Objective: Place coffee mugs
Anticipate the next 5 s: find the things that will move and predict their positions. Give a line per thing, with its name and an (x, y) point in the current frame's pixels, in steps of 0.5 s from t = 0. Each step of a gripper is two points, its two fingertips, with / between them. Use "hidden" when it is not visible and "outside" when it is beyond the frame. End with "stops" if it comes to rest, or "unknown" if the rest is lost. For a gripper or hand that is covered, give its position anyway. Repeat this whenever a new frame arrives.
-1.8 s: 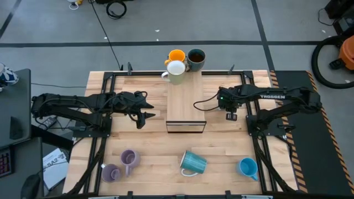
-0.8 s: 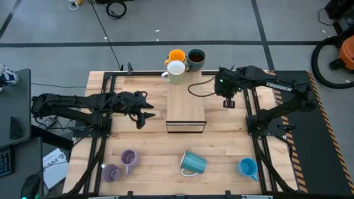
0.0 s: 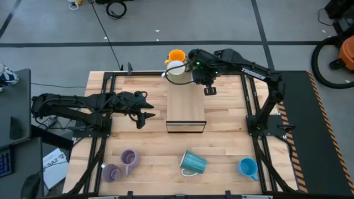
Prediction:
light green mug: (202, 79) (198, 78) (197, 77) (196, 76) (195, 76) stops
robot's right gripper: (201, 83)/(201, 82) (199, 85)/(199, 84) (198, 84)/(198, 83) (197, 83)/(197, 83) (196, 83)/(196, 82) (195, 83)/(196, 82) (194, 82)/(194, 81) (193, 83)/(194, 80) (193, 82)/(194, 78) (193, 82)/(194, 78) (194, 75)/(195, 71)

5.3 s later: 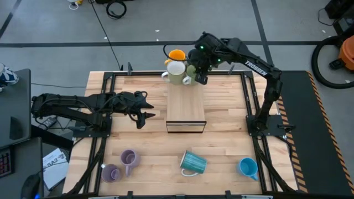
tall lavender mug: (130, 160) (130, 160) (130, 160) (130, 160) (130, 160) (130, 160) (130, 160) (133, 158) (142, 150) (144, 137) (147, 123)
robot's left gripper: (154, 108)/(155, 115) (149, 110)/(151, 116) (138, 125)/(141, 130) (124, 143)/(129, 148) (118, 153)/(124, 157) (121, 155)/(127, 159) (121, 157)/(128, 160) (126, 156)/(128, 157) (136, 142)/(137, 143) (142, 124)/(143, 125) (143, 112)/(144, 112)
robot's right gripper: (194, 74)/(195, 69) (195, 88)/(195, 84) (194, 100)/(193, 96) (193, 105)/(192, 100) (192, 105)/(191, 100) (192, 105)/(191, 100) (192, 105)/(191, 100) (192, 105)/(191, 100) (193, 105)/(192, 100) (195, 105)/(193, 100) (201, 105)/(199, 100)

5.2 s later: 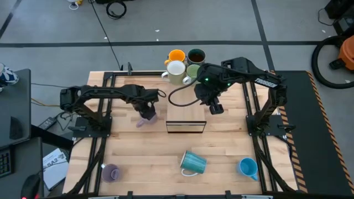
tall lavender mug: (148, 117) (152, 108) (161, 100) (170, 96) (173, 97) (174, 97) (174, 97) (175, 98) stops
robot's left gripper: (143, 110)/(144, 111) (145, 99)/(146, 100) (155, 88)/(156, 89) (163, 87)/(164, 88) (167, 88)/(168, 89) (167, 88)/(168, 89) (168, 88)/(169, 89) (169, 89)/(171, 90) (170, 89)/(171, 90) (171, 88)/(174, 90) (173, 86)/(176, 88)
robot's right gripper: (201, 105)/(199, 100) (207, 107)/(205, 102) (209, 99)/(208, 94) stops

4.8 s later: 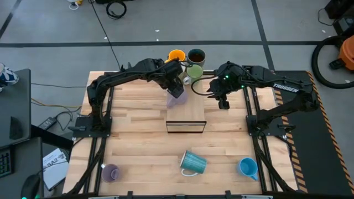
robot's left gripper: (172, 87)/(175, 89) (173, 85)/(176, 87) (173, 85)/(176, 87) (173, 85)/(176, 88) (173, 84)/(176, 86) (171, 82)/(174, 85) (171, 102)/(173, 106) (172, 111)/(174, 115) (165, 106)/(168, 111) (166, 100)/(172, 108) (168, 98)/(173, 104)

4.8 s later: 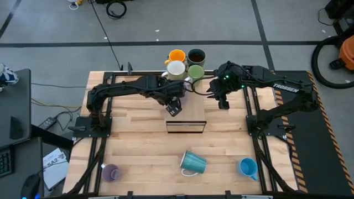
robot's left gripper: (167, 99)/(173, 106) (168, 99)/(172, 102) (169, 99)/(171, 101) (167, 94)/(169, 96) (167, 94)/(169, 96) (165, 93)/(170, 97) (164, 93)/(169, 97) (153, 92)/(157, 98) (145, 113)/(147, 119) (151, 124)/(152, 130) (153, 124)/(155, 130)
robot's right gripper: (208, 98)/(207, 93) (208, 98)/(207, 93) (208, 98)/(207, 93) (208, 98)/(207, 93) (208, 98)/(207, 93) (208, 98)/(207, 93) (208, 98)/(207, 93) (207, 98)/(207, 93) (211, 107)/(211, 102) (223, 133)/(224, 129) (234, 149)/(233, 144)

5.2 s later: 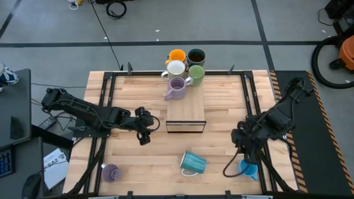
bright blue mug: (247, 168) (247, 168) (247, 168) (247, 168) (247, 168) (243, 169) (232, 159) (225, 134) (224, 110) (223, 103) (220, 102)
robot's right gripper: (237, 153)/(236, 148) (248, 160)/(247, 155) (246, 159)/(245, 154) (246, 161)/(245, 156) (244, 159)/(243, 155) (242, 159)/(242, 159) (234, 150)/(234, 150) (232, 123)/(232, 123) (231, 104)/(231, 104) (230, 98)/(231, 98) (226, 97)/(226, 97)

